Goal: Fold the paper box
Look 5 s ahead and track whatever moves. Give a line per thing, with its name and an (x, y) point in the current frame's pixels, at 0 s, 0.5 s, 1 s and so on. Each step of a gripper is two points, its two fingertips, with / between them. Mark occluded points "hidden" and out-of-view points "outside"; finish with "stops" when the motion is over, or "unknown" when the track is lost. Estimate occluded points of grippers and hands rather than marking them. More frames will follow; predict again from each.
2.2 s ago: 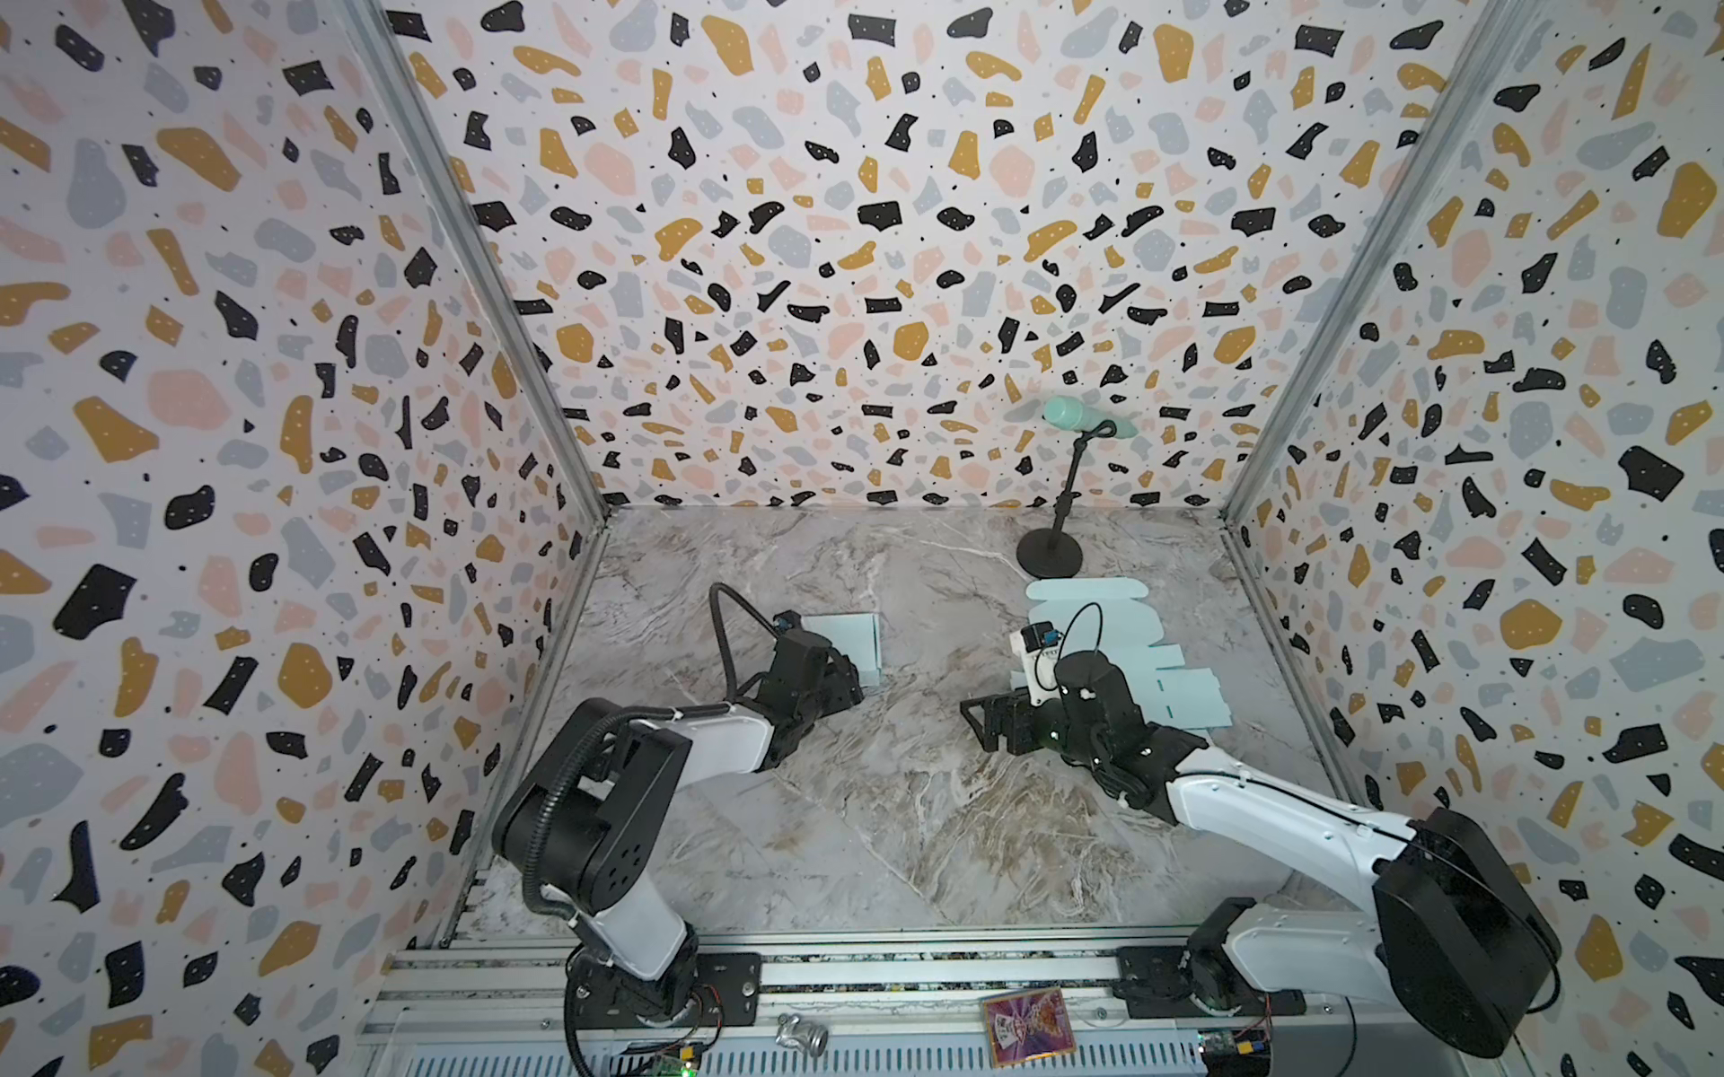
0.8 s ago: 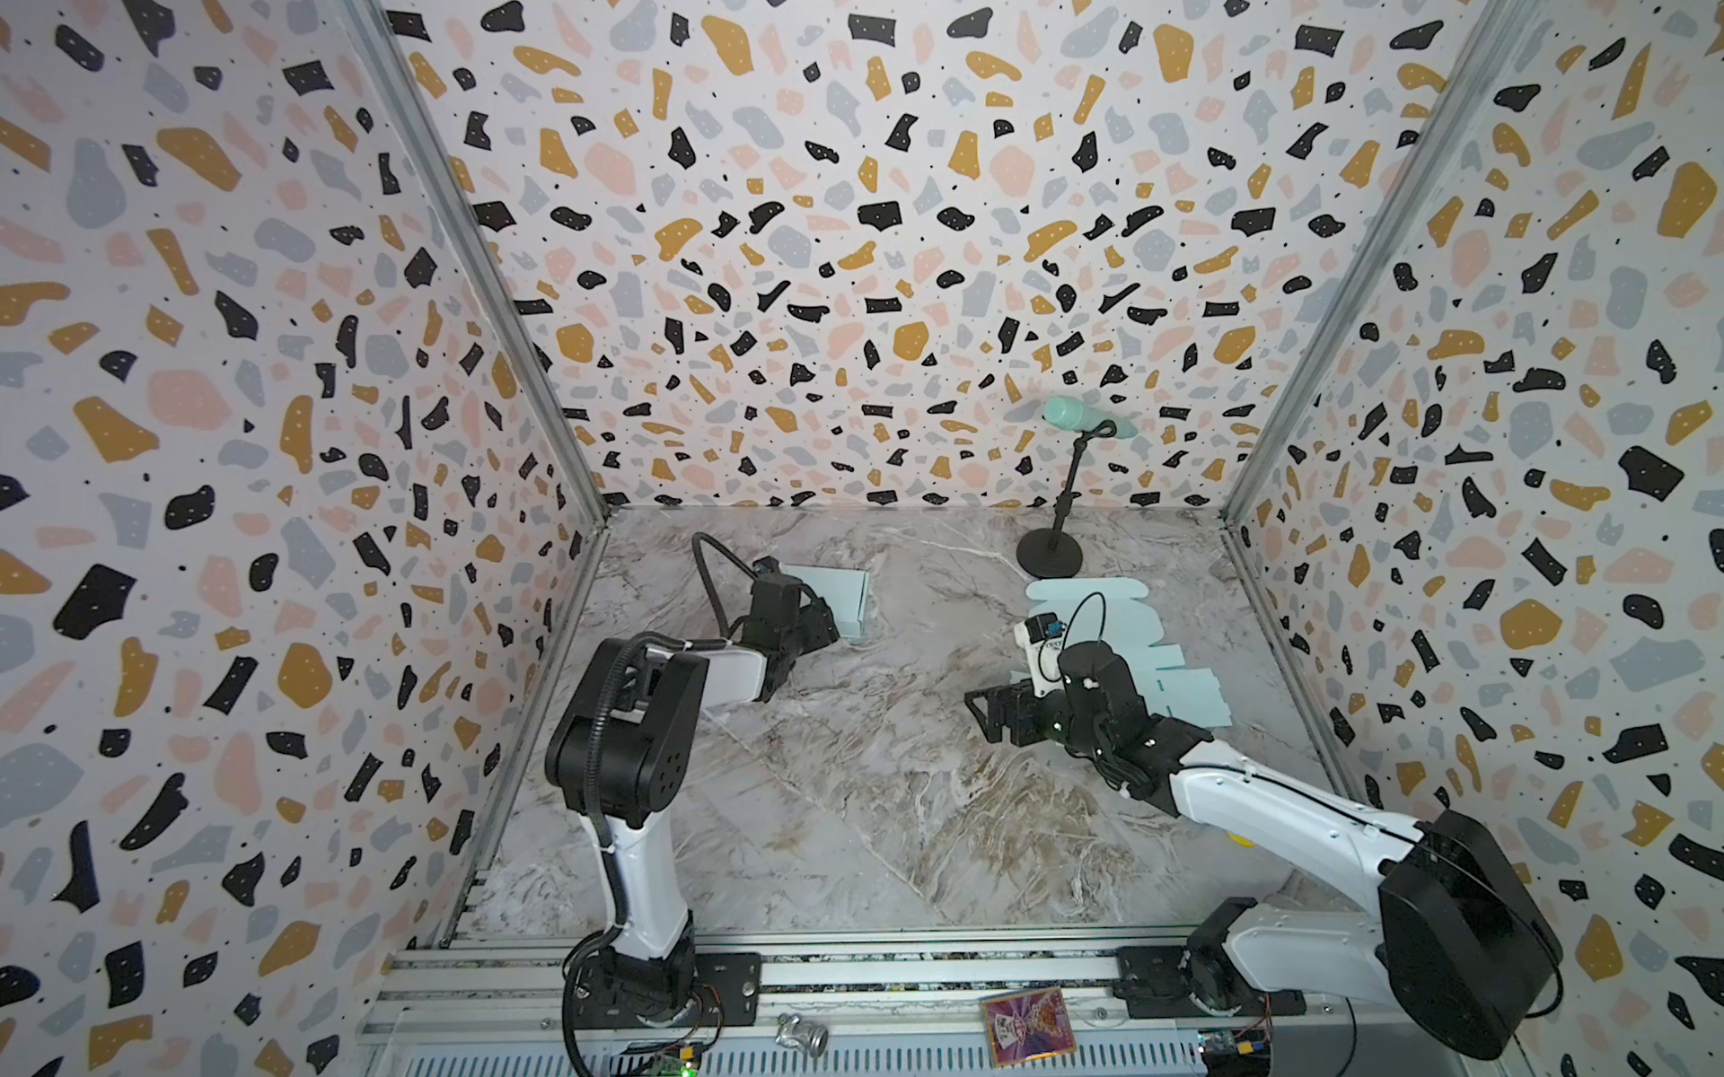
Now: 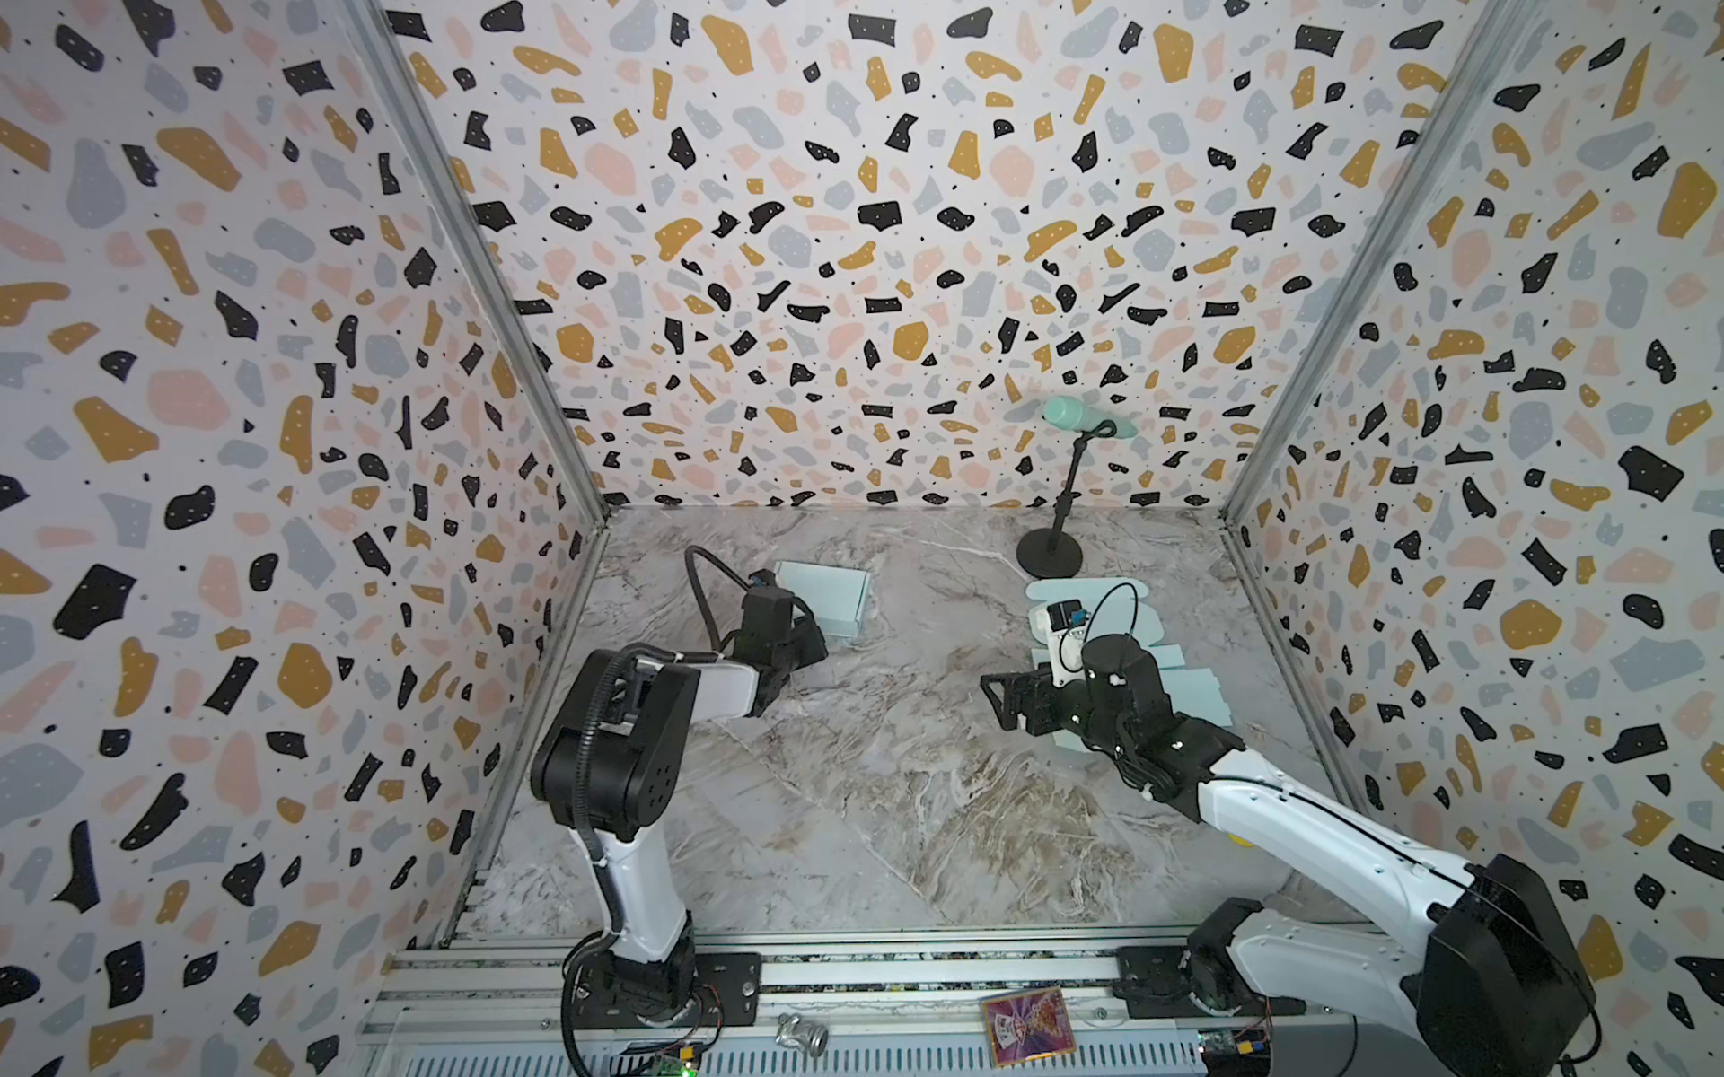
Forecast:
mint die-cut paper box blank: (1115, 668) (1115, 668) (1115, 668) (1115, 668) (1115, 668) (1115, 668) (1117, 666) (1111, 664) (1081, 672) (976, 719) (892, 757)
robot's left gripper: (809, 633)/(815, 631) (829, 629)/(831, 628) (838, 621)/(842, 619) (792, 647)/(827, 636) (770, 677)/(827, 661) (774, 678)/(830, 662) (775, 676)/(828, 660) (776, 674)/(828, 656) (782, 675)/(832, 657) (773, 630)/(822, 611) (786, 661)/(835, 646)
robot's right gripper: (983, 680)/(1036, 670) (988, 681)/(1041, 672) (991, 679)/(1044, 671) (1000, 685)/(1060, 678) (1004, 711)/(1064, 699) (1006, 709)/(1041, 699) (1022, 708)/(1036, 703) (1031, 712)/(1038, 709) (1029, 721)/(1029, 721) (948, 782)/(948, 781) (916, 847)/(916, 846)

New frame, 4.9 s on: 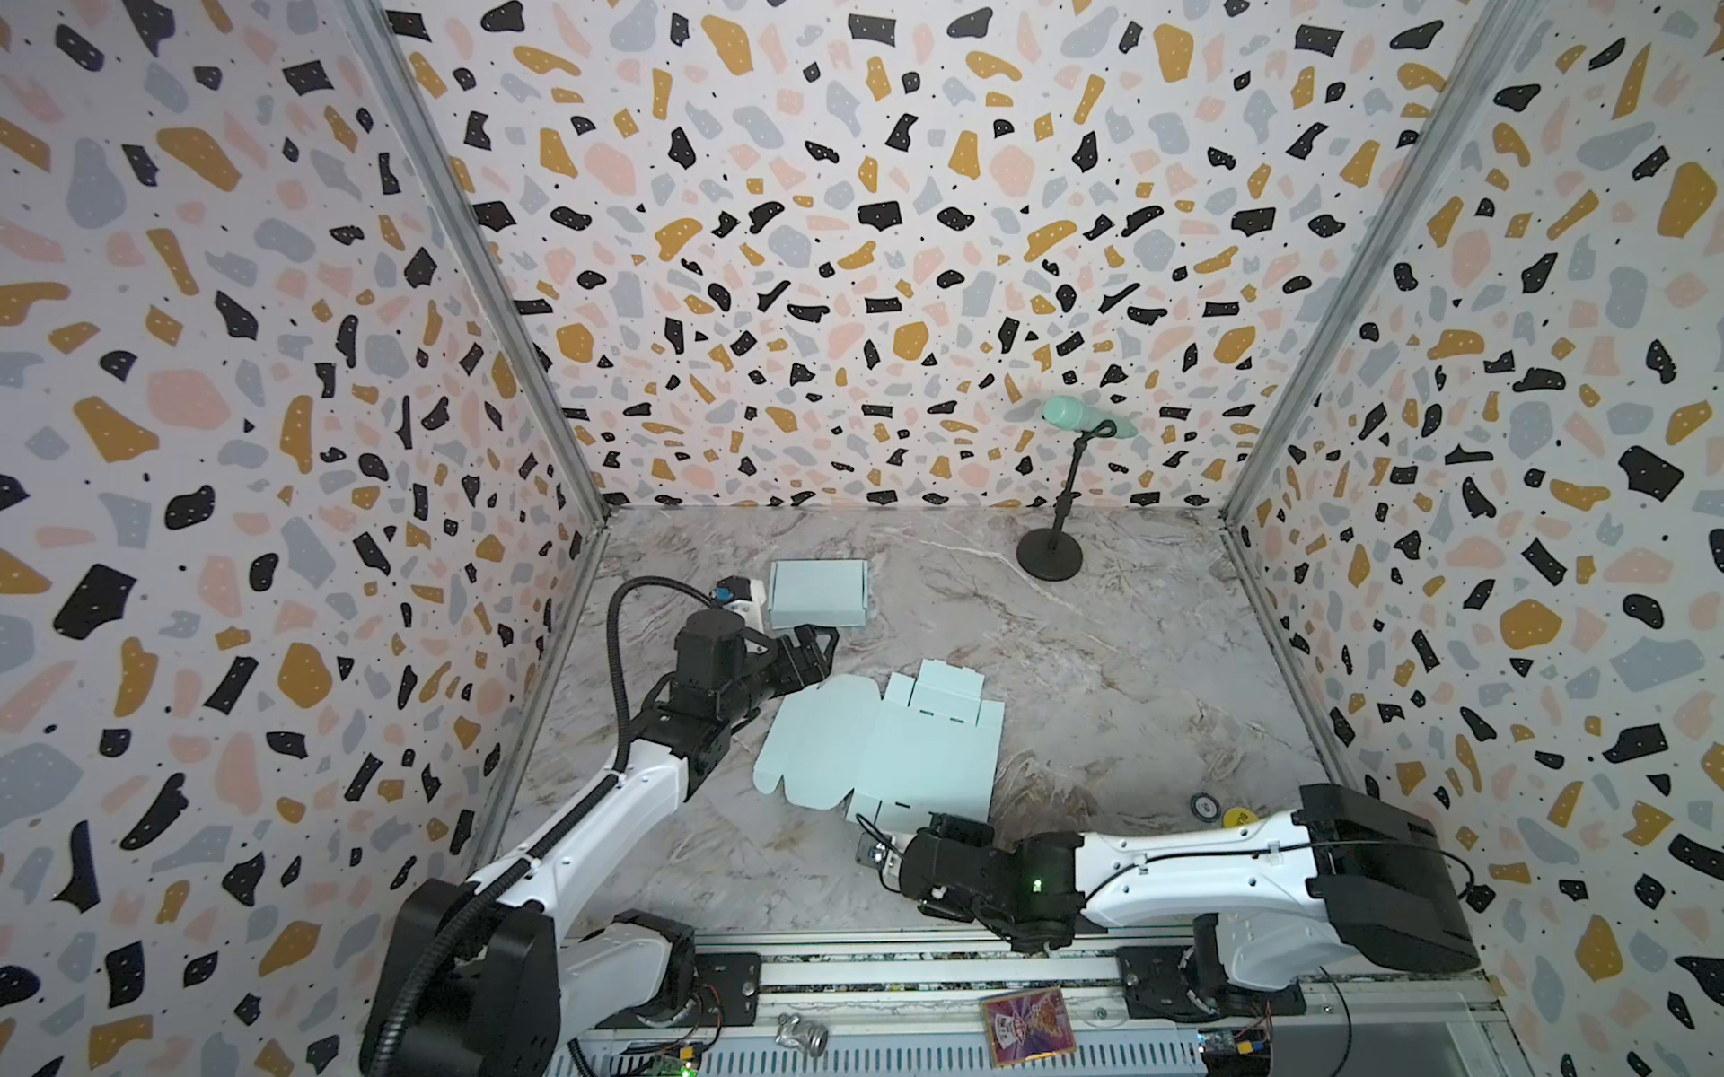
robot's left gripper: (785, 649)/(835, 634) (805, 710)/(847, 701) (839, 724)/(874, 721) (848, 747)/(884, 747) (860, 761)/(895, 760) (862, 761)/(897, 759) (863, 763)/(897, 761) (863, 763)/(897, 761) (894, 725)/(896, 725) (956, 626)/(957, 626) (962, 631)/(963, 631)
robot's right gripper: (916, 844)/(916, 843) (903, 859)/(921, 814) (960, 738)/(1001, 722) (1009, 746)/(1049, 747) (998, 764)/(1033, 766) (992, 766)/(1014, 768) (989, 761)/(1003, 763) (996, 757)/(998, 757) (1019, 713)/(1019, 713) stops

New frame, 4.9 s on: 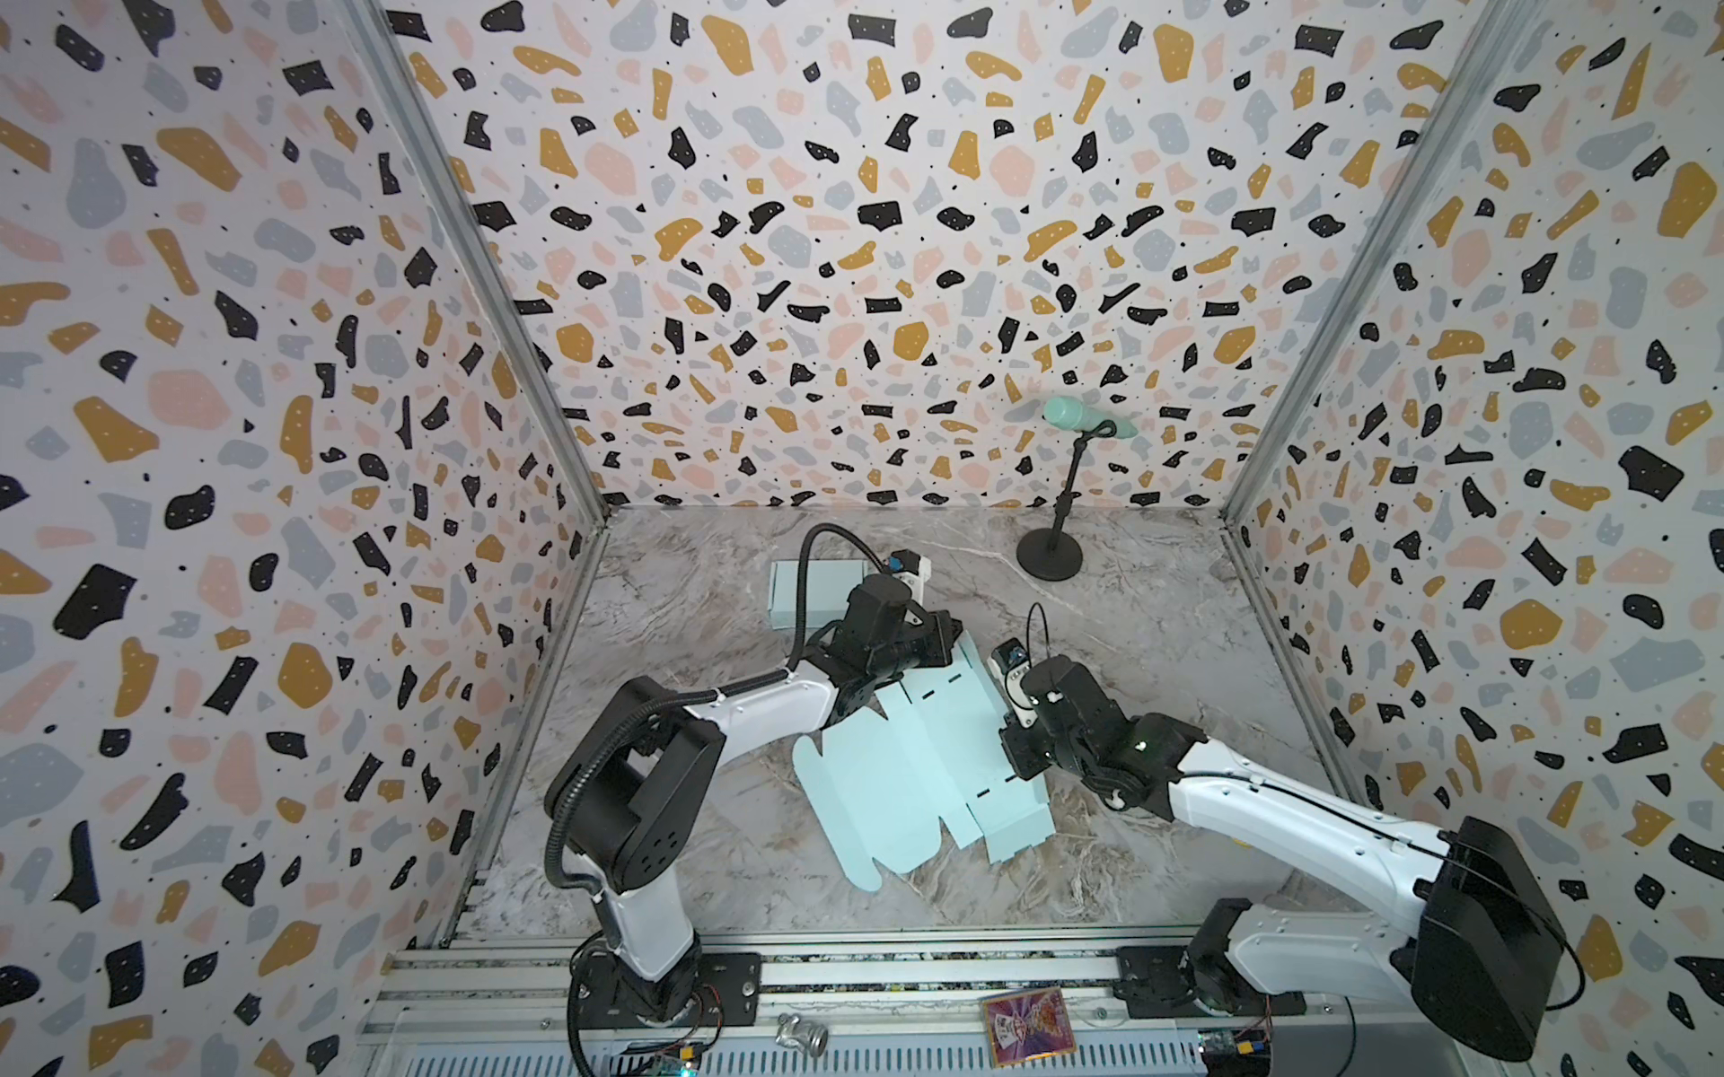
mint die-cut paper box blank: (921, 759) (927, 762) (927, 781) (929, 784) (927, 777) (922, 785) (914, 794) stops
robot's left gripper: (963, 628)/(964, 628) (949, 642)/(950, 642) (952, 613)/(953, 613) (949, 637)/(950, 637) (949, 665)/(950, 665) (908, 681)/(909, 681) (837, 720)/(839, 720) (855, 733)/(857, 733) (875, 742)/(876, 742) (855, 737)/(857, 737) (808, 676)/(810, 675)
robot's right gripper: (1007, 718)/(1008, 718) (1009, 718)/(1010, 717) (1000, 723)/(1001, 723) (998, 720)/(999, 720) (998, 714)/(998, 713) (994, 722)/(995, 722) (985, 727)/(986, 727) (981, 727)/(982, 726) (979, 728)/(979, 727) (968, 724)/(969, 723) (949, 725)/(949, 724)

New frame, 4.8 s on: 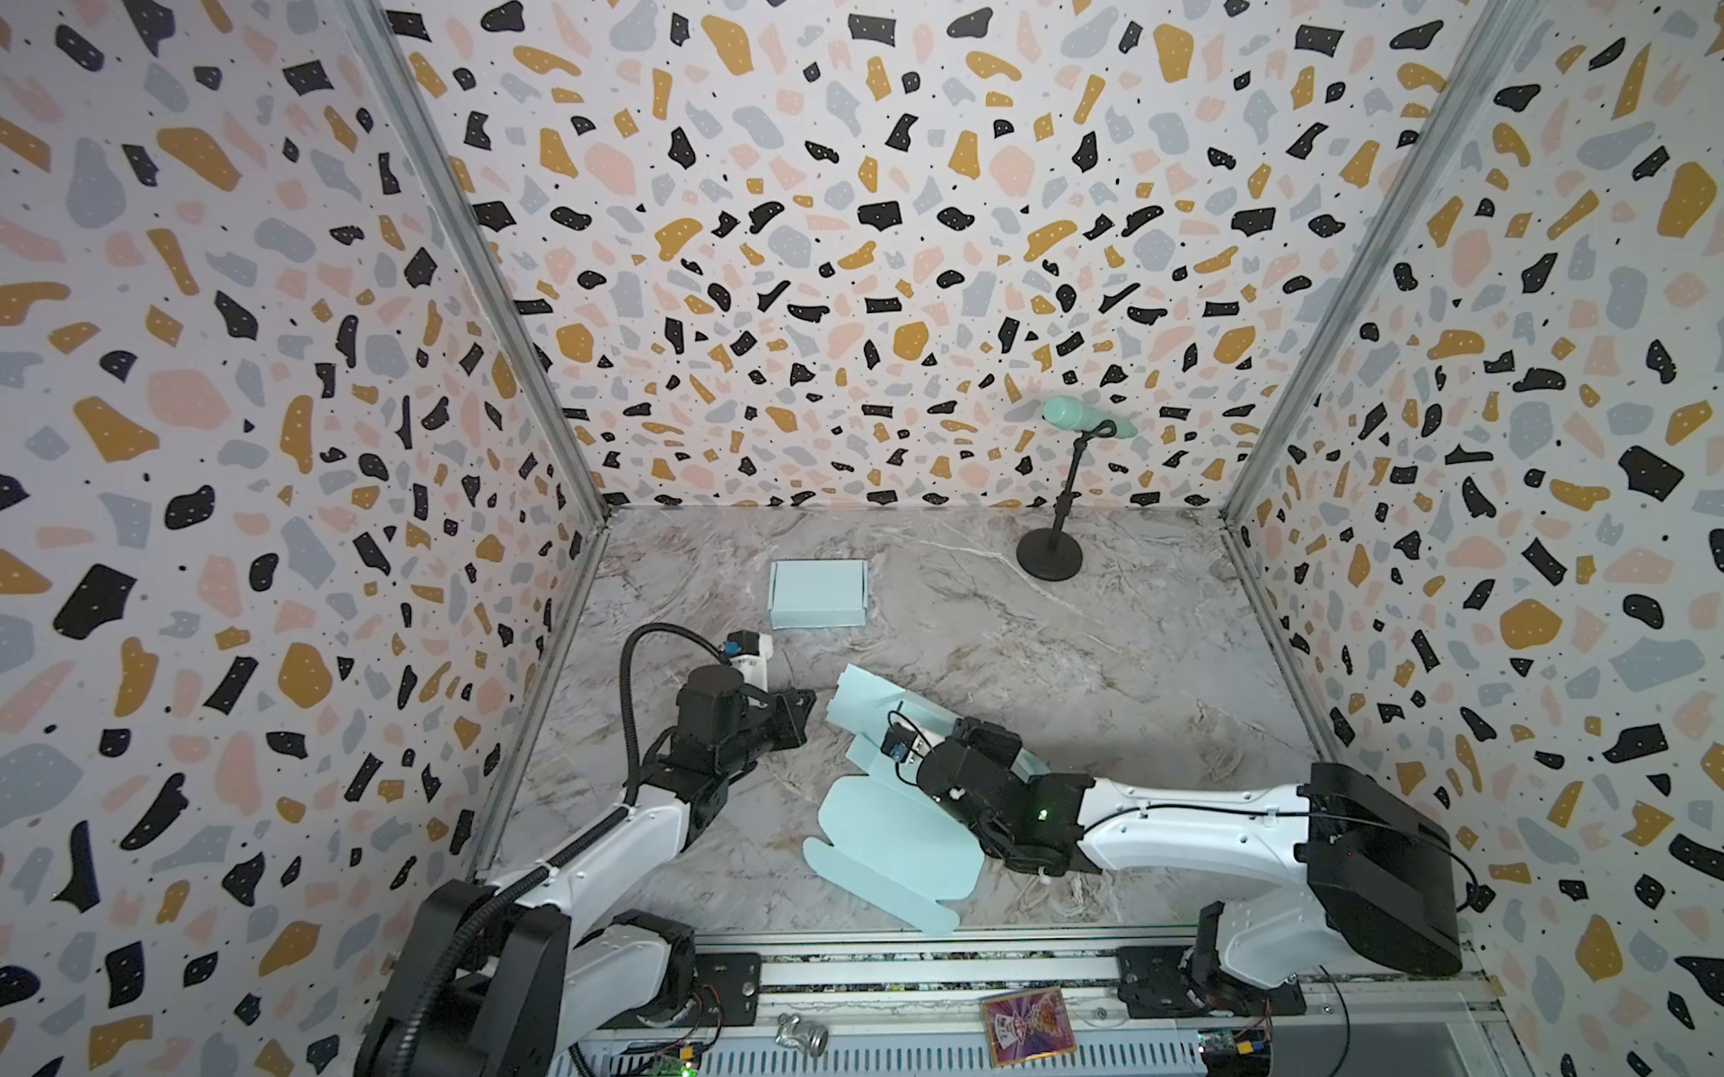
robot's left gripper: (812, 696)/(815, 696) (822, 681)/(826, 680) (848, 710)/(853, 709) (848, 739)/(859, 739) (855, 755)/(873, 759) (845, 740)/(873, 748) (853, 735)/(869, 740) (857, 733)/(865, 736) (858, 733)/(867, 737) stops
robot's right gripper: (958, 725)/(958, 724) (941, 723)/(941, 722) (936, 712)/(936, 712) (932, 715)/(932, 714) (928, 721)/(928, 721) (922, 728)/(922, 727) (917, 733)/(917, 732) (898, 763)/(907, 736) (877, 737)/(913, 697) (894, 716)/(921, 701) (889, 729)/(905, 720)

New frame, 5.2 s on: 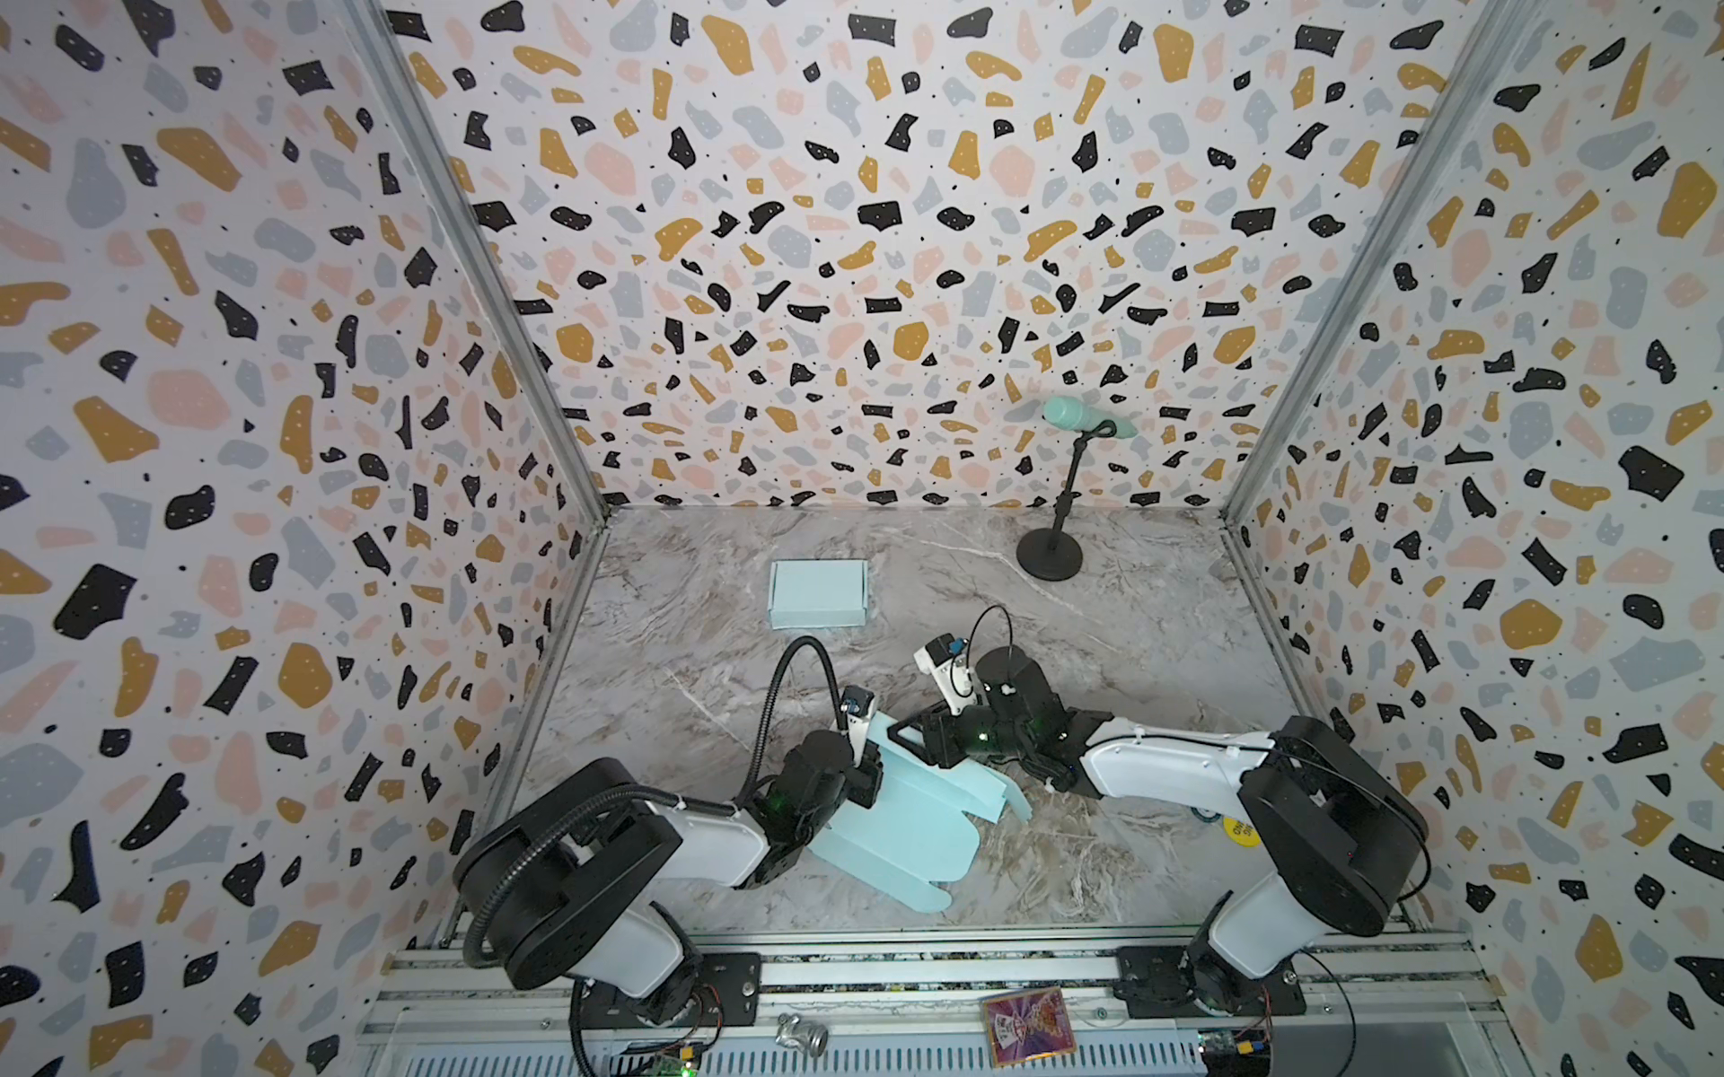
mint die-cut paper box blank: (908, 810) (900, 819) (900, 819) (900, 819) (900, 819) (903, 814) (904, 789) (905, 764) (904, 752) stops
robot's left gripper: (867, 729)/(878, 734) (866, 730)/(876, 734) (858, 736)/(872, 741) (860, 740)/(874, 745) (863, 740)/(874, 744) (862, 741)/(869, 743) (855, 718)/(861, 718) (840, 705)/(846, 705) stops
robot's right gripper: (888, 733)/(904, 726) (887, 738)/(902, 734) (902, 740)/(917, 736) (903, 738)/(918, 735) (901, 739)/(915, 736) (905, 730)/(922, 726) (965, 662)/(978, 655) (963, 678)/(963, 678) (958, 675)/(958, 675) (940, 672)/(940, 672) (937, 669)/(937, 669)

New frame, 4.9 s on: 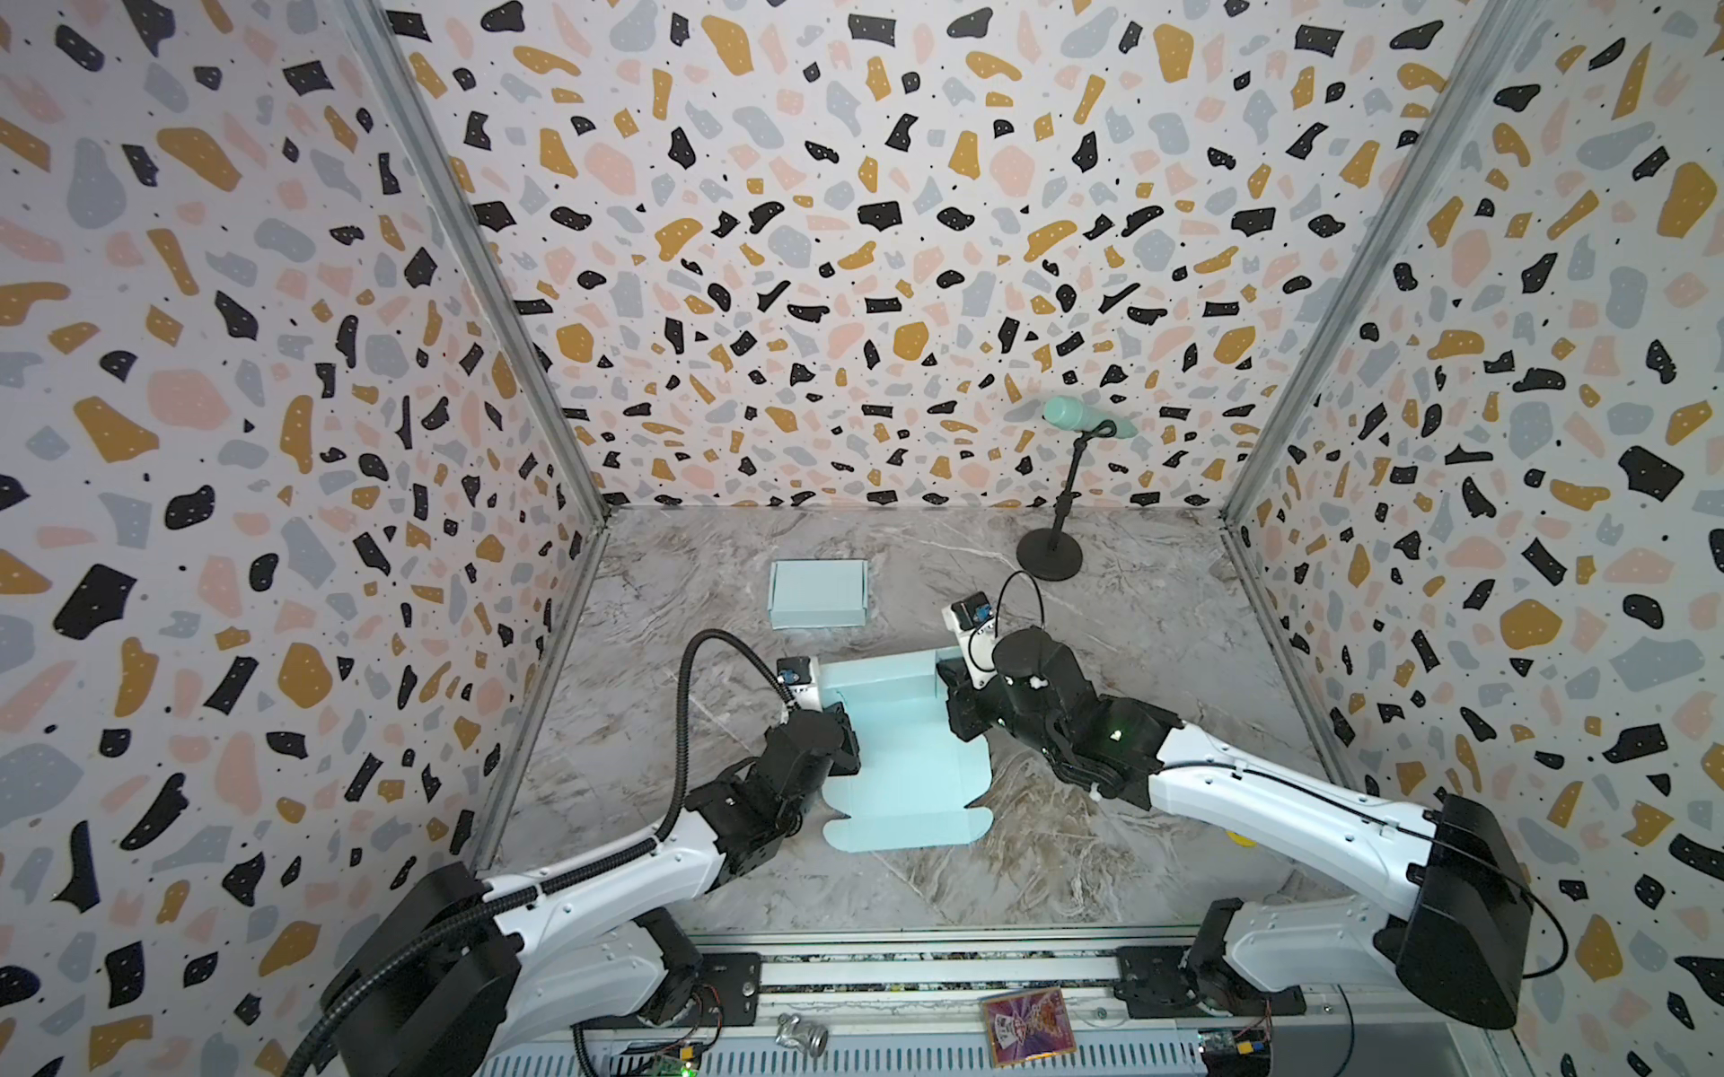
robot's left gripper: (836, 708)/(841, 707) (836, 707)/(841, 707) (829, 698)/(834, 698) (817, 672)/(822, 671) (847, 676)/(852, 676) (856, 680)/(860, 680) stops
robot's right gripper: (937, 668)/(937, 668) (938, 668)/(938, 668) (951, 666)/(983, 646) (1024, 682)/(1058, 654) (1005, 707)/(1027, 671) (982, 706)/(1001, 670) (1013, 719)/(1032, 678) (999, 712)/(1018, 677) (980, 694)/(996, 665) (958, 687)/(973, 660) (956, 695)/(972, 668)

